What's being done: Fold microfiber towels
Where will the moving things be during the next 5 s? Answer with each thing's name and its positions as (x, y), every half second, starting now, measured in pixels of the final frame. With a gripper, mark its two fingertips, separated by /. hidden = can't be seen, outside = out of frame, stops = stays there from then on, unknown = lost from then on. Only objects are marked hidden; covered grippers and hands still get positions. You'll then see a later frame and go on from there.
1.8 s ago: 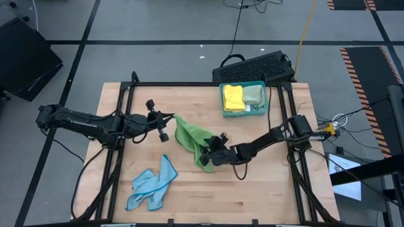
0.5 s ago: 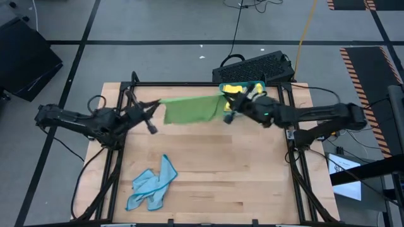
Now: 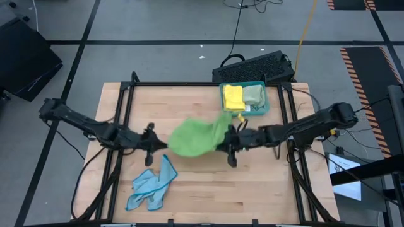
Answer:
green microfiber towel: (199, 136) (203, 152) (206, 152) (206, 152) (206, 152) (206, 152) (208, 153) stops
robot's left gripper: (169, 146)/(169, 146) (172, 160)/(172, 160) (172, 156)/(172, 156) (174, 154)/(174, 154) (173, 154)/(173, 154) (173, 153)/(173, 154) (173, 156)/(173, 156) stops
robot's right gripper: (214, 148)/(214, 148) (212, 168)/(212, 166) (224, 183)/(225, 176) (218, 194)/(220, 187) (225, 189)/(228, 183) (219, 181)/(223, 175) (229, 182)/(229, 182) (239, 179)/(241, 174) (235, 187)/(236, 179) (235, 178)/(235, 173) (236, 177)/(236, 176)

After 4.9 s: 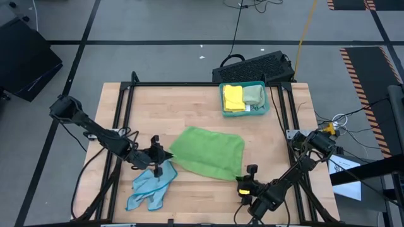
green microfiber towel: (209, 153) (206, 164) (204, 171) (203, 174) (204, 171) (204, 168) (204, 167) (204, 166) (204, 162) (205, 154) (206, 147)
robot's left gripper: (174, 156)/(174, 156) (171, 169)/(171, 169) (163, 180)/(163, 181) (166, 167)/(166, 167) (167, 161)/(167, 161) (168, 149)/(168, 150) (168, 146)/(169, 147) (170, 141)/(171, 149) (177, 155)/(177, 160) (178, 136)/(179, 140) (180, 118)/(181, 122)
robot's right gripper: (236, 176)/(236, 176) (235, 184)/(235, 183) (236, 188)/(236, 188) (237, 181)/(237, 181) (238, 171)/(238, 171) (238, 161)/(239, 161) (238, 159)/(239, 159) (238, 161)/(241, 156) (217, 171)/(218, 168) (223, 160)/(223, 160) (222, 149)/(222, 149)

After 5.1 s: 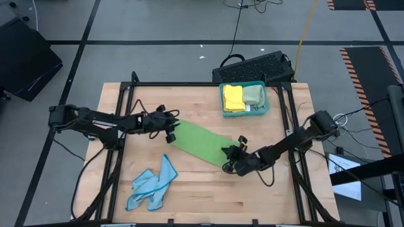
robot's left gripper: (179, 120)/(181, 123) (171, 136)/(173, 141) (168, 132)/(171, 136) (170, 135)/(173, 140) (167, 134)/(172, 138) (161, 136)/(171, 141) (161, 137)/(169, 139) (159, 135)/(170, 137) (164, 138)/(173, 140) (169, 141)/(176, 145) (174, 142)/(176, 144)
robot's right gripper: (222, 148)/(222, 148) (215, 150)/(216, 150) (207, 149)/(207, 148) (204, 145)/(204, 144) (205, 147)/(205, 147) (205, 145)/(205, 145) (207, 153)/(207, 153) (200, 147)/(200, 143) (195, 132)/(196, 126) (191, 121)/(192, 115) (182, 121)/(183, 116)

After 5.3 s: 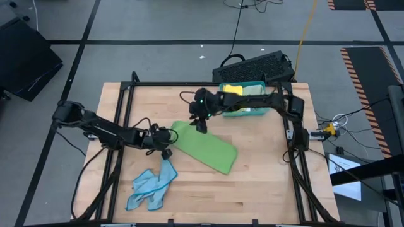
robot's left gripper: (172, 140)/(172, 141) (168, 137)/(168, 138) (168, 136)/(169, 138) (170, 136)/(171, 137) (172, 137)/(172, 138) (166, 127)/(167, 129) (173, 115)/(174, 116) (172, 121)/(176, 124) (175, 119)/(183, 123) (183, 120)/(183, 121) (192, 120)/(192, 120)
robot's right gripper: (190, 123)/(190, 118) (180, 115)/(182, 109) (177, 120)/(180, 114) (178, 123)/(181, 117) (179, 127)/(181, 122) (188, 131)/(188, 131) (195, 119)/(198, 114) (201, 115)/(204, 106) (201, 117)/(203, 108) (205, 121)/(205, 112) (209, 125)/(209, 116)

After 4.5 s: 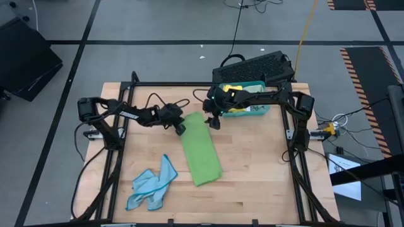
green microfiber towel: (200, 149) (201, 153) (203, 156) (203, 158) (203, 158) (203, 159) (202, 159) stops
robot's left gripper: (183, 120)/(183, 121) (192, 120)/(192, 120) (196, 138)/(196, 138) (197, 153)/(197, 153) (197, 152)/(197, 152) (198, 152)/(198, 153) (198, 154)/(198, 154) (198, 157)/(199, 157) (207, 165)/(207, 165) (205, 164)/(205, 165) (204, 163)/(204, 163)
robot's right gripper: (205, 121)/(205, 112) (209, 125)/(209, 116) (220, 133)/(221, 124) (224, 145)/(225, 136) (215, 159)/(214, 149) (213, 165)/(213, 155) (215, 176)/(215, 171) (215, 171)/(215, 169) (214, 170)/(214, 169) (217, 171)/(217, 166) (211, 170)/(213, 160)

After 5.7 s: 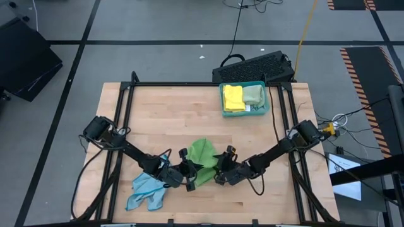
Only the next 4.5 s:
robot's left gripper: (204, 166)/(204, 167) (201, 168)/(201, 168) (200, 170)/(200, 170) (201, 167)/(201, 168) (200, 169)/(201, 170) (202, 178)/(202, 180) (200, 175)/(200, 184) (179, 148)/(185, 153) (201, 154)/(206, 160) (195, 145)/(200, 152)
robot's right gripper: (210, 164)/(213, 156) (214, 170)/(214, 168) (215, 173)/(215, 167) (205, 173)/(209, 161) (210, 168)/(213, 160) (219, 173)/(220, 165) (227, 173)/(227, 165) (224, 167)/(224, 158) (221, 169)/(220, 162) (221, 169)/(220, 162)

